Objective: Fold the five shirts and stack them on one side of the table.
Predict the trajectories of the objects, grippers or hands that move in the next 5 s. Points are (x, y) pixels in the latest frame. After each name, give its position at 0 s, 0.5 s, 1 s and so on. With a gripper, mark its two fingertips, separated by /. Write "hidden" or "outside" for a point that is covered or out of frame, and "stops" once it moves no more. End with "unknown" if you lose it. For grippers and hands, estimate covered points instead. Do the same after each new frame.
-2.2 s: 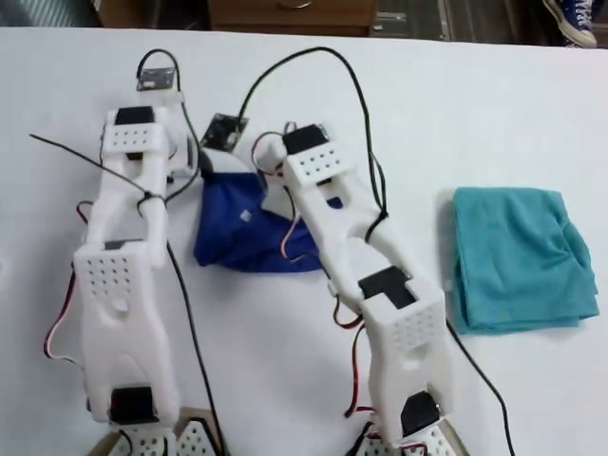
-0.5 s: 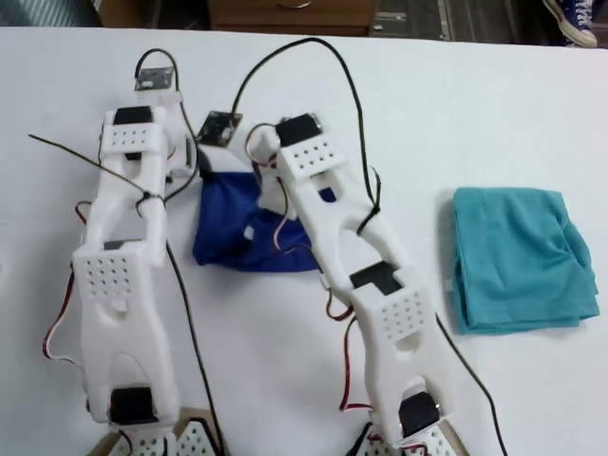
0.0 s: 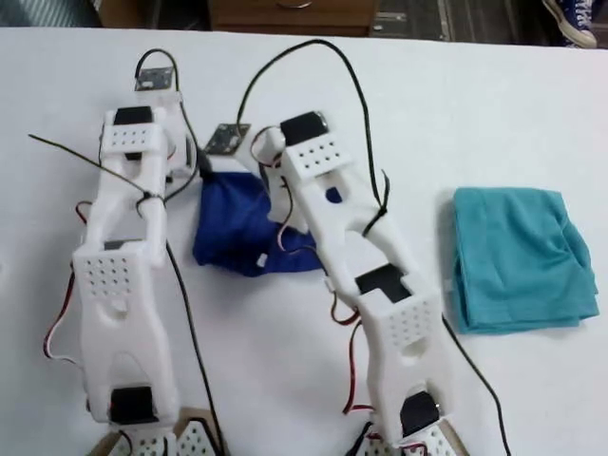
right gripper: (307, 247)/(313, 244) (308, 210)/(314, 207) (288, 211)/(295, 208) (293, 229)/(300, 226) (299, 238)/(305, 235) (299, 232)/(306, 229) (291, 219)/(297, 216) (287, 216)/(294, 213) (291, 227)/(298, 225) (297, 237)/(304, 235) (306, 250)/(313, 247)

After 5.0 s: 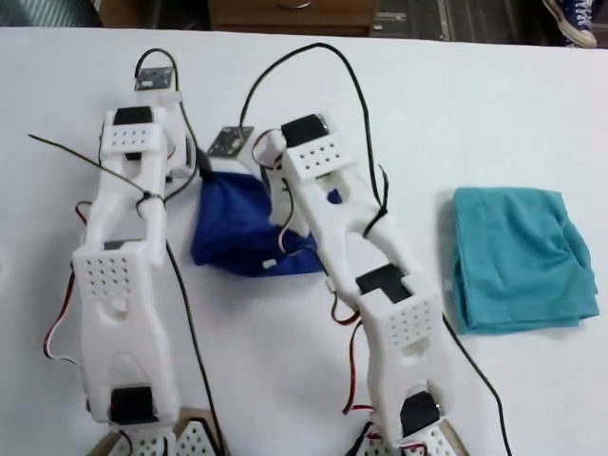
right gripper: (306, 250)/(313, 247) (322, 271)/(329, 268) (304, 244)/(311, 241) (297, 218)/(303, 215) (301, 209)/(308, 206) (306, 209)/(313, 207) (305, 209)/(312, 206) (302, 210)/(308, 207) (300, 218)/(306, 215) (293, 222)/(299, 219) (285, 221)/(291, 219)

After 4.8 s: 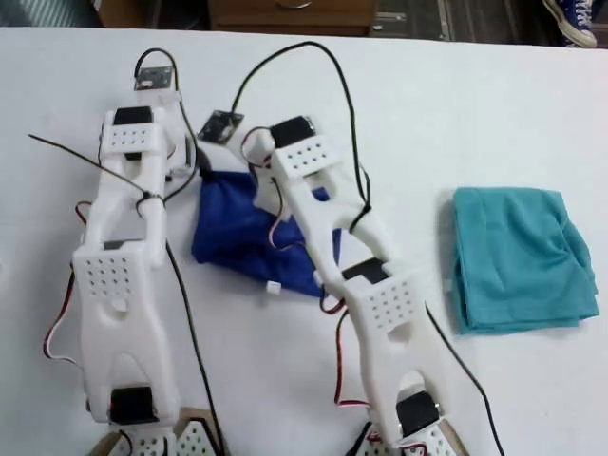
right gripper: (284, 221)/(291, 219) (285, 221)/(292, 219) (287, 217)/(293, 215) (289, 216)/(296, 213) (286, 219)/(293, 216) (278, 223)/(285, 220) (287, 218)/(294, 215) (289, 217)/(295, 214) (290, 220)/(296, 218) (299, 231)/(306, 228) (311, 242)/(317, 239)

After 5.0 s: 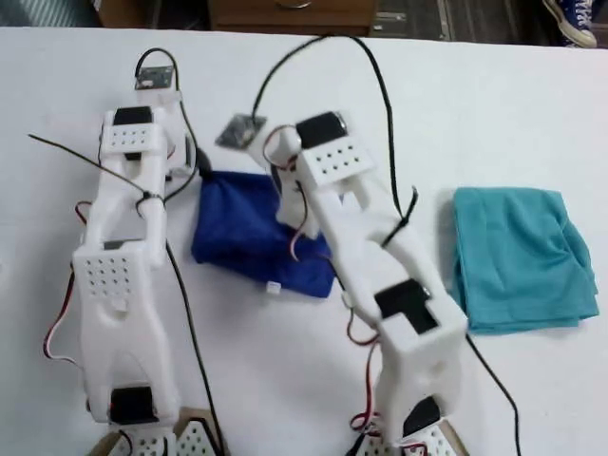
left gripper: (208, 178)/(203, 176) (208, 178)/(203, 176) (208, 178)/(203, 176) (208, 178)/(203, 176) (208, 178)/(203, 176) (200, 180)/(194, 177) (213, 226)/(192, 212) (225, 271)/(191, 248) (226, 284)/(191, 260) (228, 266)/(192, 241) (224, 260)/(188, 235)
right gripper: (311, 242)/(317, 239) (323, 260)/(329, 257) (318, 251)/(325, 248) (308, 254)/(315, 251) (309, 256)/(315, 253) (328, 222)/(334, 219) (326, 211)/(332, 208) (323, 199)/(330, 196) (323, 190)/(330, 187) (327, 180)/(334, 177) (328, 180)/(335, 177)

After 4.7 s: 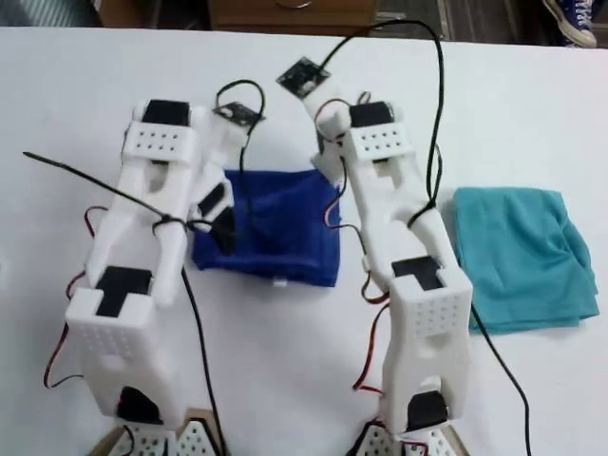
left gripper: (229, 255)/(193, 229) (220, 263)/(185, 240) (214, 263)/(178, 241) (200, 238)/(160, 219) (150, 225)/(107, 215) (119, 227)/(82, 218) (87, 229)/(56, 221) (67, 230)/(40, 223) (64, 231)/(38, 224) stops
right gripper: (330, 174)/(336, 171) (327, 184)/(333, 181) (322, 181)/(331, 179) (301, 164)/(316, 162) (268, 189)/(287, 178) (271, 196)/(287, 178) (273, 203)/(288, 178) (273, 206)/(286, 177) (269, 202)/(280, 174) (268, 202)/(276, 180) (272, 210)/(276, 202)

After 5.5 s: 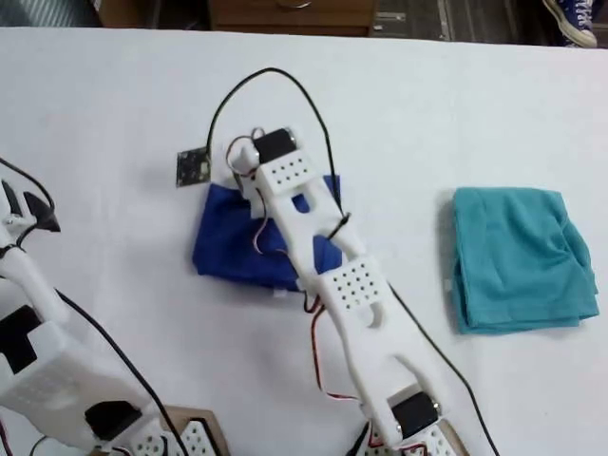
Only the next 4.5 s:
dark blue folded shirt: (271, 234) (283, 236) (316, 229) (316, 229) (316, 229) (316, 229) (316, 229) (317, 230) (323, 228) (357, 217)
left gripper: (61, 232)/(34, 225) (60, 230)/(33, 223) (64, 224)/(37, 219) (67, 220)/(41, 215) (71, 216)/(46, 211) (71, 216)/(46, 211) (71, 216)/(46, 211) (71, 216)/(46, 211) (70, 212)/(44, 208) (69, 211)/(44, 207)
right gripper: (273, 214)/(277, 207) (287, 214)/(294, 209) (333, 201)/(341, 198) (340, 206)/(355, 197) (346, 210)/(370, 196) (341, 216)/(366, 200) (340, 219)/(359, 207) (343, 220)/(351, 215) (352, 214)/(358, 209) (378, 207)/(385, 202)

